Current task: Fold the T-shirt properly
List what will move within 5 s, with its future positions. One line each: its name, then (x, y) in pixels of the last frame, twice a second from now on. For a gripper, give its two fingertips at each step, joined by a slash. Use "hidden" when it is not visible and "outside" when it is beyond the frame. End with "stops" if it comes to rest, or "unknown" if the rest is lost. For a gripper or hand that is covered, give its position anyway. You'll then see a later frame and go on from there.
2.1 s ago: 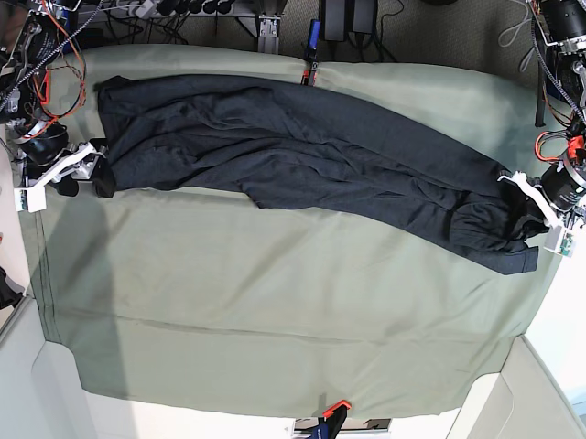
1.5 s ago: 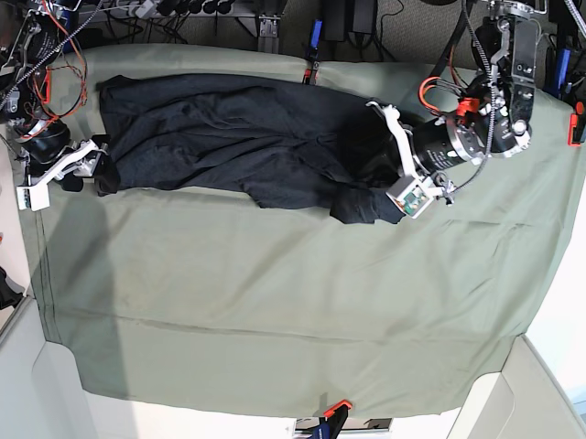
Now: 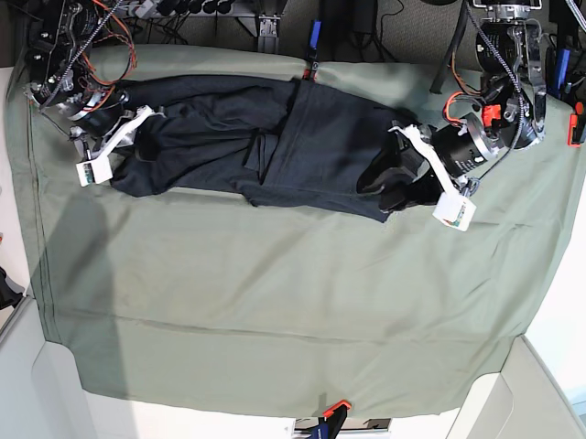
dark navy T-shirt: (261, 146) (200, 155) (211, 156) (241, 154) (253, 153) (253, 153) (253, 153) (253, 151) (254, 146) stops
robot's left gripper: (373, 203)/(350, 185) (411, 209)/(388, 193) (420, 207)/(397, 190) (419, 208)/(396, 191) (417, 192)/(394, 176) (415, 191)/(393, 174) (424, 195)/(401, 179) (429, 199)/(409, 184) (340, 123)/(336, 116) (336, 139)/(331, 132) (430, 192)/(424, 188)
robot's right gripper: (138, 165)/(135, 165) (47, 220)/(45, 220) (200, 207)/(198, 207) (314, 173)/(276, 188) (207, 220)/(164, 225) (189, 205)/(183, 205) (265, 165)/(263, 166) (306, 138)/(270, 162) (183, 252)/(157, 256) (257, 193)/(256, 194) (382, 159)/(382, 160)

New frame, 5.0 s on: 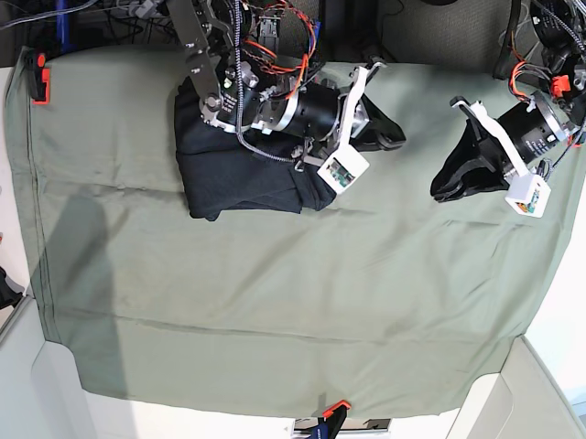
dark navy T-shirt: (254, 146) (256, 144) (257, 141) (257, 140) (256, 141) (256, 144) (261, 155) (275, 159) (286, 154) (286, 155) (294, 154)
robot's left gripper: (430, 192)/(424, 188) (380, 145)/(375, 140) (378, 142)/(374, 137) (347, 112)/(343, 106) (294, 68)/(291, 61) (304, 104)/(301, 98) (317, 158)/(314, 153) (343, 162)/(340, 157) (356, 198)/(353, 193) (340, 213)/(337, 209) (370, 116)/(368, 111)
robot's right gripper: (382, 159)/(382, 160) (241, 243)/(240, 243) (322, 163)/(322, 164) (253, 280)/(253, 280) (189, 247)/(189, 247) (196, 243)/(196, 243) (198, 242)/(197, 242) (221, 222)/(221, 222) (241, 165)/(241, 165) (214, 188)/(213, 188) (192, 193)/(192, 193)

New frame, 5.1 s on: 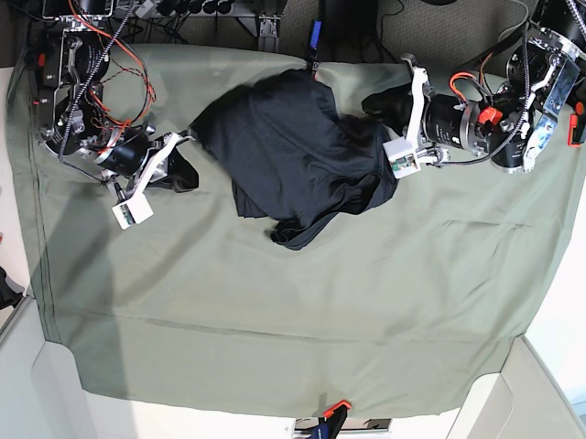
dark navy T-shirt: (296, 154) (296, 154) (299, 157) (310, 174) (324, 189) (326, 189) (329, 211) (331, 221) stops
robot's left gripper: (362, 102)/(360, 97) (326, 74)/(324, 68) (289, 83)/(287, 78) (344, 151)/(341, 146) (382, 139)/(380, 134) (346, 93)/(345, 88) (301, 140)/(299, 135) (319, 147)/(316, 143) (378, 81)/(376, 75) (416, 1)/outside outside
robot's right gripper: (187, 193)/(187, 194) (187, 195)/(186, 195) (187, 196)/(186, 196) (186, 197)/(186, 197) (186, 199)/(185, 199) (184, 198)/(184, 198) (188, 197)/(188, 197) (184, 197)/(184, 197) (148, 188)/(147, 188) (130, 88)/(129, 88) outside

